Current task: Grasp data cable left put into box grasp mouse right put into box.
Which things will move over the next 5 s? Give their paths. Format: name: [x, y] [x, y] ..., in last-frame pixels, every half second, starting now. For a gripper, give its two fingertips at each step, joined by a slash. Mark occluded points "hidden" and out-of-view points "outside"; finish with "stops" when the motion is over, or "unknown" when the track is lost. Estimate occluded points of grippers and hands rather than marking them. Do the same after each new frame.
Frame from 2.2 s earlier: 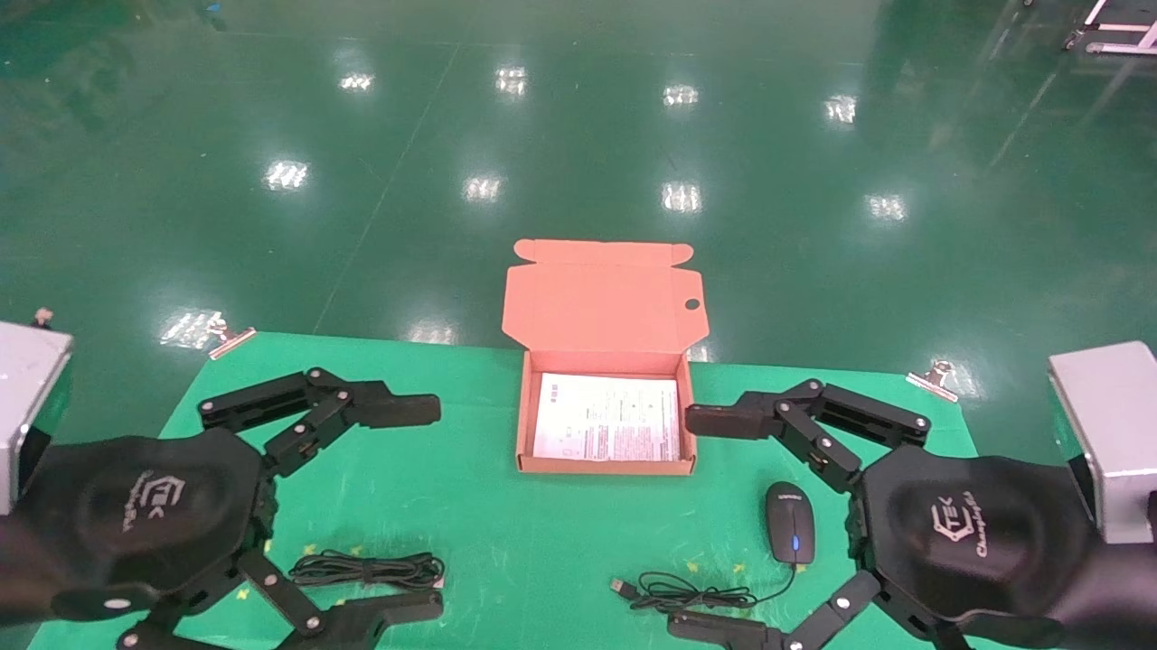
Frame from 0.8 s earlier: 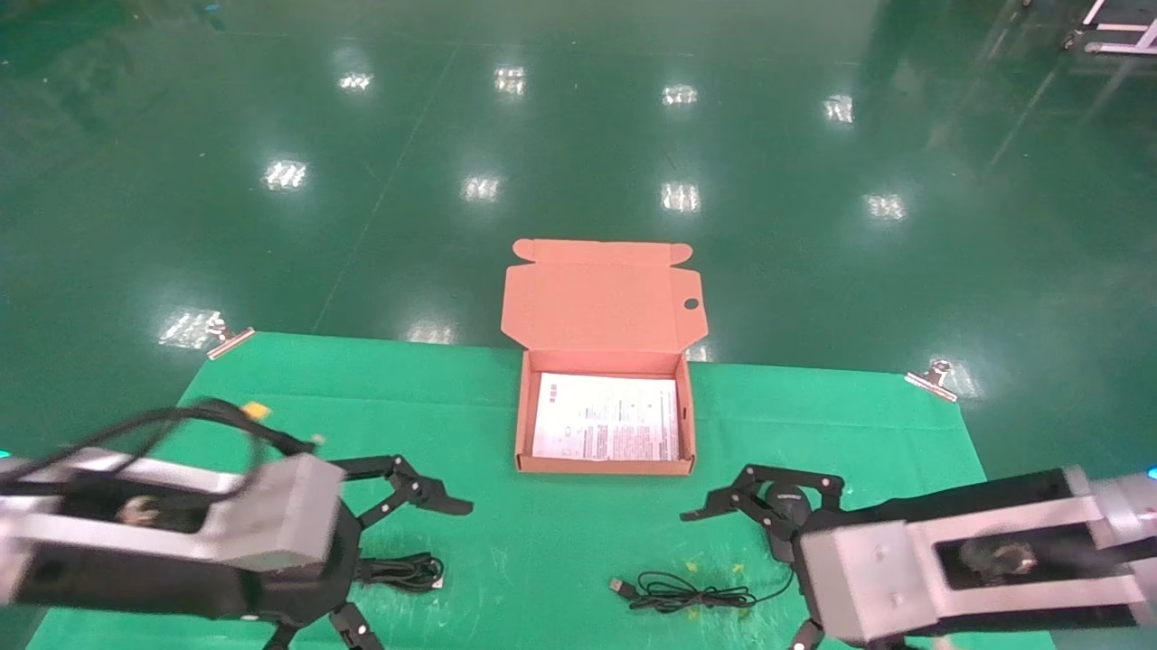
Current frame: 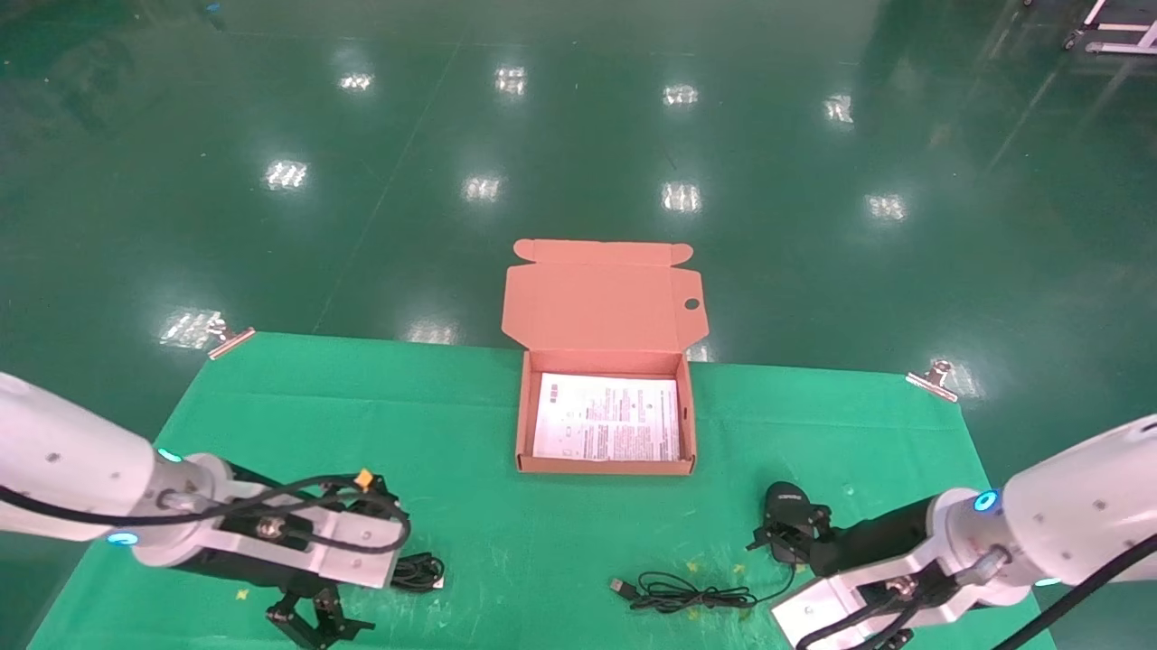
coiled black data cable: [367, 571] [367, 571] [367, 571] [367, 571] [367, 571] [368, 569] [370, 567] [399, 438] [430, 301] [459, 174] [442, 196]
black wired mouse: [788, 524] [788, 524] [788, 524] [788, 524] [788, 524] [788, 524] [788, 524] [766, 427] [742, 323] [643, 205] [629, 251]
robot's left gripper: [363, 635]/[395, 548] [342, 632]/[366, 552] [350, 620]/[361, 546] [353, 613]/[359, 542] [355, 609]/[361, 544] [359, 599]/[363, 556] [362, 586]/[363, 571] [357, 535]/[358, 527] [401, 347]/[401, 339] [446, 198]/[445, 190] [441, 186]/[440, 178]
robot's right gripper: [811, 642]/[762, 563] [799, 648]/[763, 570] outside/[737, 572] outside/[734, 577] [752, 648]/[735, 579] [746, 637]/[735, 591] [740, 622]/[736, 605] [759, 551]/[758, 546] [757, 317]/[757, 312] [654, 143]/[655, 137] [620, 141]/[621, 135]

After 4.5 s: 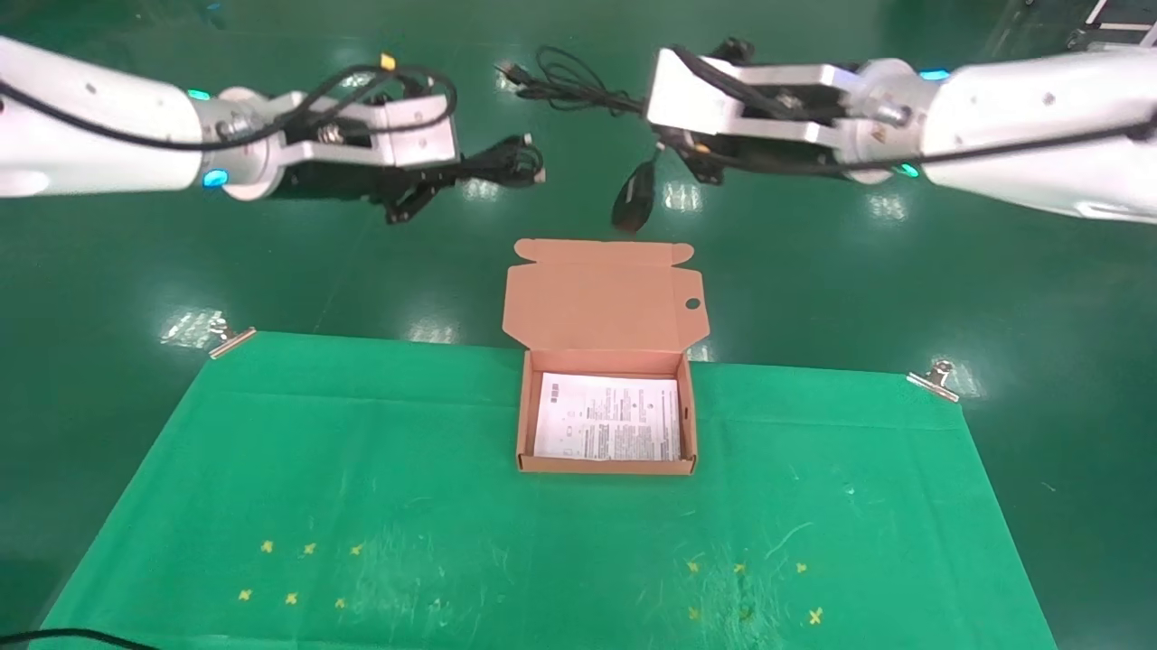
coiled black data cable: [461, 166] [441, 198] [411, 234] [371, 272] [351, 289] [363, 292] [433, 315] [555, 360] [595, 379] [603, 388] [593, 412]
black wired mouse: [633, 197] [628, 254] [613, 310] [585, 364] [572, 406] [579, 420] [587, 427] [584, 430] [585, 430] [583, 431] [573, 436]
robot's left gripper: [446, 192]/[445, 184] [440, 190]/[439, 182] [401, 250]/[401, 242] [349, 292]/[349, 284] [335, 303]/[334, 295] [341, 305]/[340, 298] [432, 326]/[431, 319] [543, 368]/[544, 362] [587, 383]/[588, 376] [587, 378]/[587, 365] [588, 270]/[584, 233]
robot's right gripper: [650, 137]/[650, 131] [619, 147]/[620, 141] [601, 246]/[602, 241] [570, 313]/[570, 308] [570, 361]/[571, 357] [613, 387]/[615, 382] [645, 382]/[650, 369] [734, 356]/[750, 320] [773, 364]/[798, 305] [774, 364]/[802, 299] [806, 284]/[836, 211]

